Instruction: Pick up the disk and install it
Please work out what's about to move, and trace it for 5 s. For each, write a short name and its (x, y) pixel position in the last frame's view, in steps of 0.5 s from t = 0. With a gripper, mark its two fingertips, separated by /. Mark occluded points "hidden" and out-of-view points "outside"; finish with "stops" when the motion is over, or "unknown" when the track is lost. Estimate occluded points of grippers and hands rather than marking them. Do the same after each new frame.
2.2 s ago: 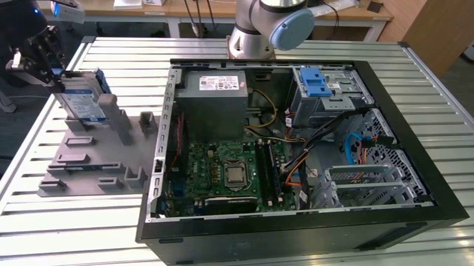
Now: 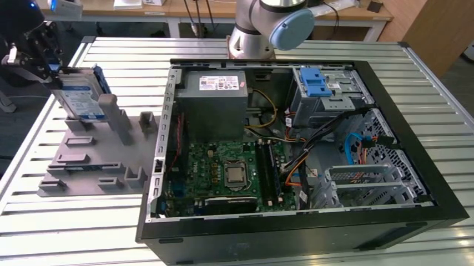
gripper: (65, 83)/(59, 92) (64, 82)/(59, 91) (64, 82)/(58, 90) (64, 81)/(58, 90) (63, 81)/(58, 90) (63, 80)/(58, 89) (62, 79)/(57, 88) (61, 78)/(56, 87) (61, 77)/(55, 86) stops

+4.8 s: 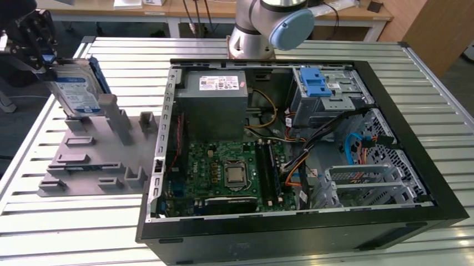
hard disk in blue caddy: (79, 88) (79, 87) (78, 87) (78, 86) (78, 86) (77, 85) (77, 84) (76, 84) (76, 82) stops
gripper: (59, 75)/(54, 84) (59, 74)/(53, 83) (58, 73)/(53, 82) (58, 73)/(52, 82) (58, 72)/(52, 81) (57, 71)/(51, 80) (57, 71)/(51, 79) (56, 70)/(50, 79) (55, 69)/(49, 78) (54, 67)/(48, 76) (53, 65)/(47, 74)

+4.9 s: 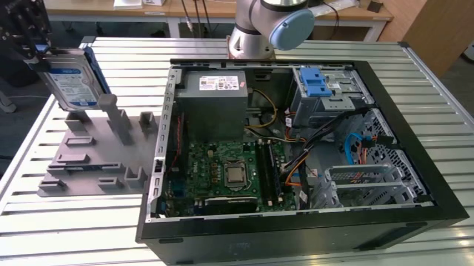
hard disk in blue caddy: (74, 80) (73, 78) (73, 77) (72, 76) (72, 75) (71, 74) (71, 73) (70, 71) (69, 69) (68, 67) (66, 65)
gripper: (53, 66)/(47, 75) (53, 64)/(47, 73) (52, 63)/(46, 72) (51, 62)/(45, 71) (50, 61)/(44, 70) (49, 59)/(43, 68) (48, 58)/(42, 67) (47, 56)/(41, 65) (46, 55)/(40, 64) (44, 52)/(38, 61) (43, 49)/(36, 58)

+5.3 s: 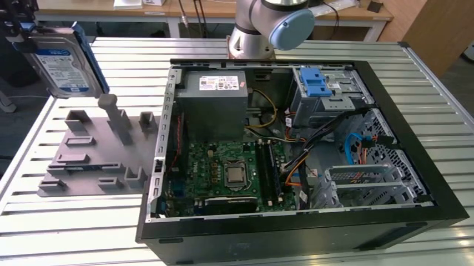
hard disk in blue caddy: (65, 64) (64, 61) (62, 59) (61, 57) (60, 55) (59, 52) (58, 50) (56, 48) (55, 44) (53, 41) (51, 38)
gripper: (41, 48)/(35, 56) (40, 45)/(33, 54) (38, 43)/(31, 52) (37, 41)/(30, 50) (35, 38)/(28, 47) (34, 36)/(26, 45) (32, 33)/(24, 42) (30, 30)/(22, 39) (27, 26)/(19, 35) (25, 22)/(17, 31) (23, 19)/(15, 28)

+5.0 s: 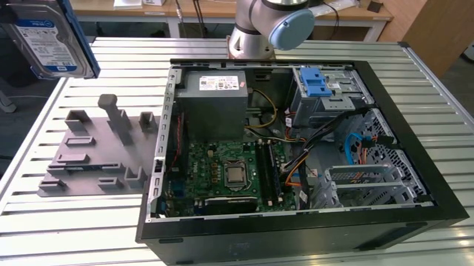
hard disk in blue caddy: (51, 38) (50, 36) (48, 32) (46, 30) (45, 27) (43, 24) (41, 20) (39, 16) (37, 12) (35, 8) (34, 7)
gripper: (23, 19)/(15, 28) (21, 16)/(12, 24) (18, 12)/(10, 21) (16, 9)/(7, 17) (14, 6)/(5, 14) (11, 2)/(2, 10) outside outside outside outside outside

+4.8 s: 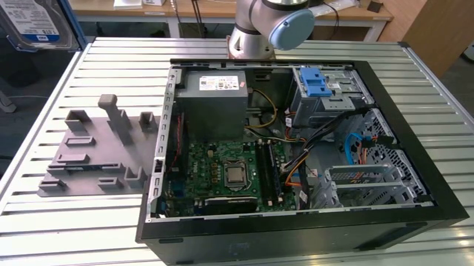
hard disk in blue caddy: (33, 6) (35, 9) (39, 10) (43, 10) (44, 11) (45, 13) (47, 15) (49, 16) (51, 16) stops

